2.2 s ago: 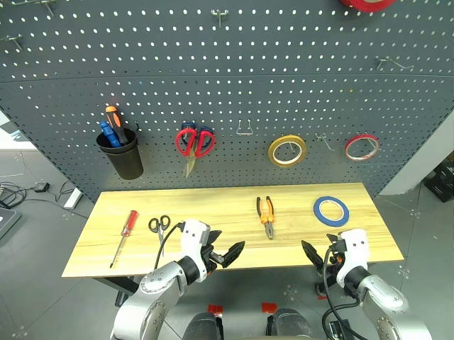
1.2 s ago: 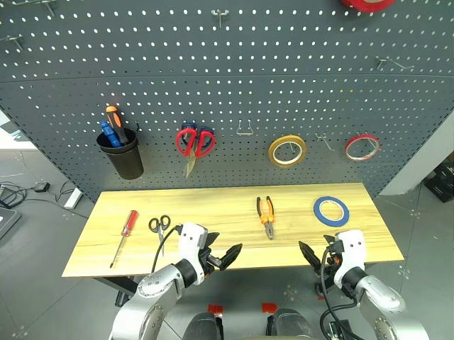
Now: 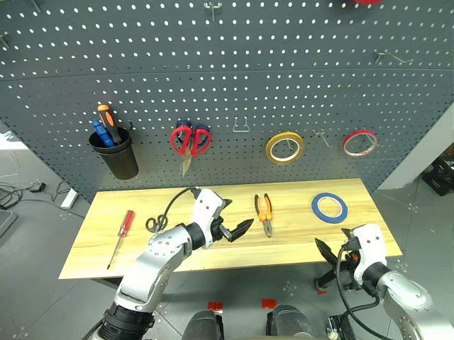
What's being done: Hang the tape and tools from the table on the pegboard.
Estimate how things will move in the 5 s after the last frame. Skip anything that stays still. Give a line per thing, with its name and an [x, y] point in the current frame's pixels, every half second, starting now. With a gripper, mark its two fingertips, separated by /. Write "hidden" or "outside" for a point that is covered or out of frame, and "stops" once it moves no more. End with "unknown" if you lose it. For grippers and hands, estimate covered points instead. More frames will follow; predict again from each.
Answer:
blue tape roll: [329, 208] [332, 197] [337, 186] [340, 179] [349, 183] [361, 176] [365, 142] [366, 112] [355, 110] [345, 108] [348, 105]
orange-handled pliers: [265, 214] [265, 204] [267, 193] [268, 186] [273, 186] [275, 186] [268, 184] stops
small black scissors: [157, 231] [153, 222] [150, 212] [148, 205] [152, 202] [154, 200] [148, 203] stops
red-handled screwdriver: [121, 235] [115, 228] [110, 217] [108, 211] [112, 206] [115, 204] [108, 208] [106, 210] stops
left gripper: [232, 200]/[254, 219] [238, 201]/[258, 222] [247, 200]/[265, 224] [256, 196]/[272, 222] [257, 193]/[274, 218] [262, 182]/[281, 209] [266, 157]/[287, 187] [265, 140]/[287, 168] [243, 154]/[264, 181] [222, 168]/[241, 194] [207, 174]/[226, 199]
right gripper: [315, 238]/[341, 229] [320, 222]/[343, 209] [326, 209]/[343, 192] [329, 196]/[341, 181] [338, 195]/[345, 184] [341, 190]/[349, 184] [334, 163]/[344, 156] [336, 133]/[346, 126] [305, 160]/[324, 153] [274, 187]/[301, 180] [263, 191]/[291, 186]

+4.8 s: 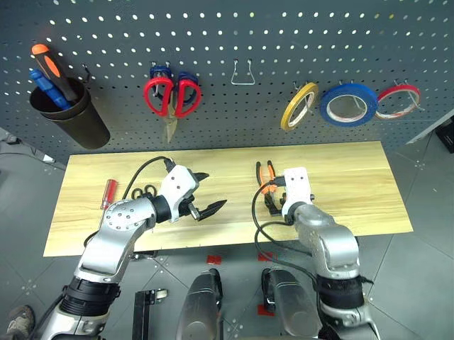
orange-handled pliers: [267, 184] [266, 184] [266, 183] [269, 184] [275, 184] [267, 120] [234, 37] [228, 25] [238, 29] [227, 34] [236, 42]
left gripper: [209, 175]/[227, 200] [205, 174]/[223, 198] [204, 171]/[223, 196] [204, 166]/[225, 190] [204, 159]/[226, 181] [193, 150]/[216, 173] [182, 145]/[207, 167] [182, 140]/[211, 161] [184, 135]/[213, 155] [185, 130]/[214, 151] [190, 128]/[219, 149]
right gripper: [265, 194]/[294, 189] [260, 187]/[287, 182] [258, 188]/[279, 183] [263, 190]/[279, 185] [270, 190]/[282, 186] [258, 130]/[276, 126] [221, 46]/[245, 40] [208, 28]/[248, 11] [219, 28]/[259, 11] [206, 31]/[245, 11] [219, 42]/[255, 24]

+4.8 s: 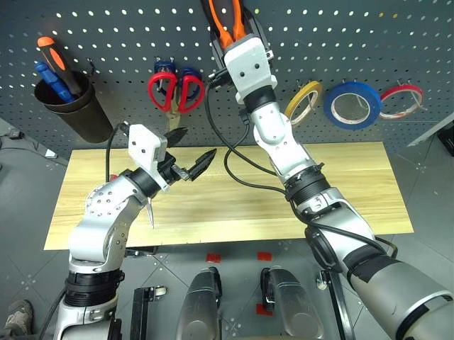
orange-handled pliers: [232, 35] [243, 52] [255, 62] [262, 65] [261, 64] [260, 64] [265, 64] [262, 64] [264, 64] [261, 64] [258, 64]
small black scissors: [148, 198] [148, 198] [148, 198] [148, 198] [148, 198] [148, 198] [150, 197] [148, 198] [150, 196] [167, 169] [183, 141]
left gripper: [188, 128]/[217, 149] [193, 129]/[222, 149] [194, 130]/[223, 150] [188, 149]/[216, 164] [155, 184]/[190, 188] [125, 199]/[166, 199] [121, 198]/[163, 200] [136, 206]/[155, 205] [147, 204]/[153, 203] [163, 174]/[169, 174] [179, 145]/[184, 145]
right gripper: [213, 32]/[250, 13] [228, 58]/[262, 42] [231, 89]/[266, 72] [221, 140]/[253, 119] [216, 194]/[239, 168] [208, 216]/[226, 186] [196, 220]/[211, 185] [203, 215]/[216, 181] [209, 211]/[223, 178] [217, 200]/[234, 166] [225, 190]/[245, 153]

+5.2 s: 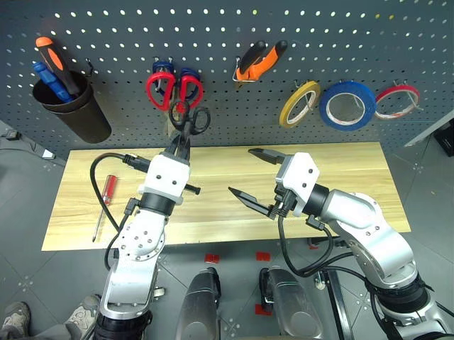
small black scissors: [188, 129] [173, 114] [166, 105] [169, 104] [171, 102] [171, 101] [169, 101] [169, 97] [167, 96] [162, 93] [164, 94]
left gripper: [184, 132]/[189, 132] [169, 119]/[174, 120] [158, 116]/[167, 117] [144, 137]/[170, 137] [130, 158]/[172, 158] [99, 188]/[148, 186] [84, 186]/[131, 181] [79, 198]/[120, 196] [82, 196]/[121, 193] [85, 193]/[123, 188] [92, 195]/[113, 191]
right gripper: [228, 187]/[248, 150] [226, 180]/[247, 142] [225, 176]/[246, 139] [225, 182]/[246, 149] [225, 188]/[247, 159] [216, 196]/[238, 171] [193, 197]/[214, 167] [171, 208]/[193, 174] [155, 206]/[176, 166] [150, 200]/[172, 161] [154, 196]/[176, 157]

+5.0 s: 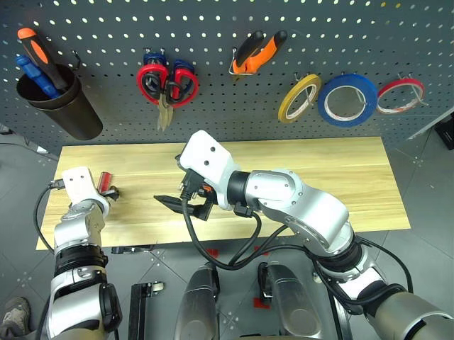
blue tape roll: [348, 100] [349, 100] [350, 101] [342, 113] [334, 122] [335, 126] [333, 127] [334, 128] [326, 125] [326, 125] [329, 128]
orange-handled pliers: [255, 55] [255, 55] [256, 57] [255, 72] [253, 86] [259, 89] [258, 91] [258, 91] [249, 91] [250, 91] [255, 93]
small black scissors: [164, 94] [163, 94] [165, 95] [171, 106] [175, 117] [185, 118] [186, 119] [186, 119] [177, 120] [178, 121] [183, 122]
red-handled screwdriver: [100, 200] [104, 198] [138, 209] [158, 217] [165, 239] [113, 153] [60, 64] [68, 41] [81, 60] [88, 95] [111, 103]
left gripper: [92, 195]/[113, 191] [100, 193]/[107, 191] [134, 203]/[142, 203] [156, 210]/[167, 213] [164, 232]/[172, 238] [111, 147]/[123, 150] [51, 60]/[69, 61] [59, 30]/[75, 31] [70, 50]/[89, 52] [58, 74]/[93, 76] [60, 76]/[112, 80]
right gripper: [154, 196]/[176, 157] [159, 191]/[180, 152] [193, 186]/[210, 149] [196, 198]/[209, 157] [201, 194]/[214, 154] [201, 195]/[213, 154] [198, 180]/[212, 137] [191, 150]/[211, 107] [191, 146]/[213, 104] [191, 144]/[214, 104] [203, 144]/[228, 108]

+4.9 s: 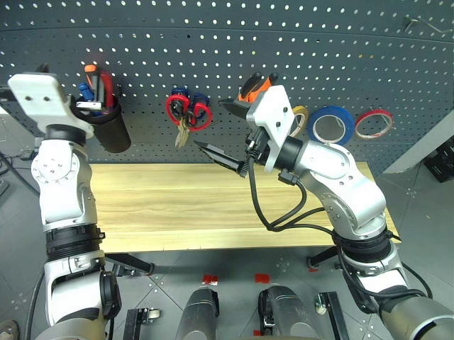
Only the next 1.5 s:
blue tape roll: [330, 127] [327, 132] [323, 137] [319, 141]
orange-handled pliers: [255, 91] [253, 98] [251, 105] [249, 111]
small black scissors: [183, 121] [185, 125] [187, 130] [189, 135]
red-handled screwdriver: [109, 101] [118, 111] [124, 118] [128, 124]
left gripper: [45, 64]/[98, 68] [118, 125]/[170, 126] [122, 151]/[167, 150] [127, 171]/[165, 171]
right gripper: [194, 140]/[219, 101] [239, 159]/[265, 132] [268, 177]/[295, 163] [292, 190]/[319, 186]

